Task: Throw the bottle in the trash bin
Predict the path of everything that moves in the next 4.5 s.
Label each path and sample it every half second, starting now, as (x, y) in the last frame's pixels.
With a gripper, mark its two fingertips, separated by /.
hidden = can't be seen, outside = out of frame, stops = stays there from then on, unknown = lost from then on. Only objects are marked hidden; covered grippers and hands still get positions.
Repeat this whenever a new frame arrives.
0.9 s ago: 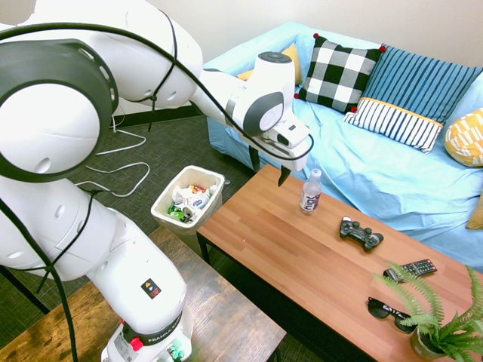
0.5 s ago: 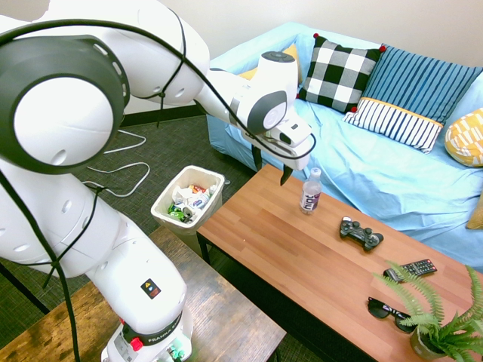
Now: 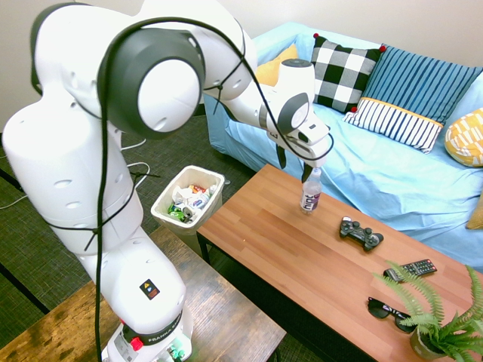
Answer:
clear plastic bottle with purple label: (311, 192) (311, 192) (311, 192) (311, 192) (311, 192) (312, 193) (270, 178) (209, 155) (190, 171) (192, 171)
gripper: (305, 181)/(286, 168) (318, 184)/(301, 172) (325, 187)/(308, 175) (327, 187)/(311, 175) (325, 185)/(311, 174) (322, 183)/(314, 177) (291, 147)/(285, 144) (208, 138)/(202, 136) (188, 157)/(182, 156) (189, 159)/(184, 158)

